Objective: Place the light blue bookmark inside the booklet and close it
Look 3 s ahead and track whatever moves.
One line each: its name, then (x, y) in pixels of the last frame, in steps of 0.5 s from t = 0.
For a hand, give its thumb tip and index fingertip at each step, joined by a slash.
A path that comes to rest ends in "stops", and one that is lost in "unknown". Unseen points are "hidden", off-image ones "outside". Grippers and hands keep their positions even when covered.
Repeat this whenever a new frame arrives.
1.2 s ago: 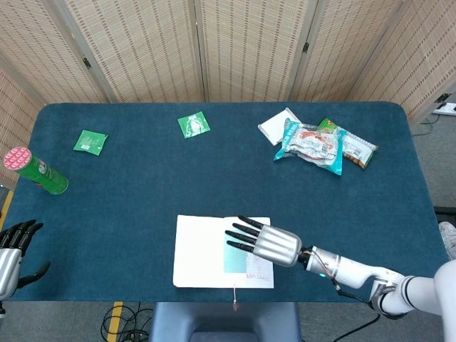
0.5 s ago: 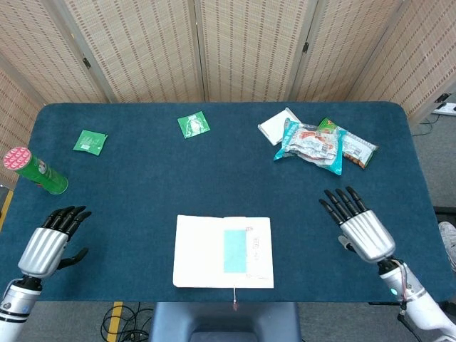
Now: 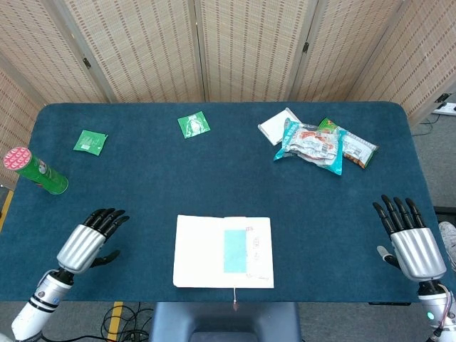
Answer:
booklet with yellow spine: (224, 252) (224, 252) (224, 252) (228, 252) (242, 252) (250, 252) (250, 252)
left robot hand: (119, 252)/(129, 217) (148, 253)/(164, 221) (169, 256)/(188, 226) (188, 258)/(207, 223) (217, 252)/(234, 212) (249, 262)/(269, 224) (244, 259)/(262, 221)
right robot hand: (378, 248)/(373, 203) (379, 246)/(376, 202) (384, 246)/(383, 201) (388, 247)/(390, 201) (391, 244)/(394, 199) stops

